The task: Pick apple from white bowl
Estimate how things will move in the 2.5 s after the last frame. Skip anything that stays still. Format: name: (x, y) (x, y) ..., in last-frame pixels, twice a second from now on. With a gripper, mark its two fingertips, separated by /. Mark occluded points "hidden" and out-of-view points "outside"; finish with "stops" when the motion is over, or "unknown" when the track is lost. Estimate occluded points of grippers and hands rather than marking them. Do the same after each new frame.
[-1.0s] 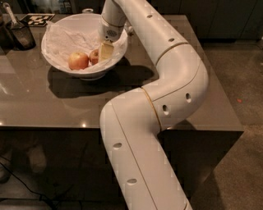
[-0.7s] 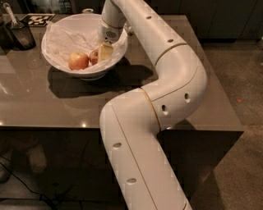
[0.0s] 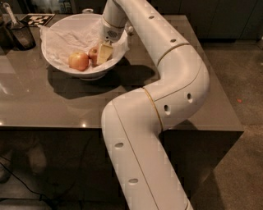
red apple: (98, 56) (98, 56) (98, 56) (96, 47) (95, 39) (92, 28)
robot gripper: (101, 63)/(99, 52) (101, 63)/(99, 52) (101, 63)/(99, 52) (98, 56)/(97, 44) (97, 48)/(97, 36) (95, 38)/(95, 26)

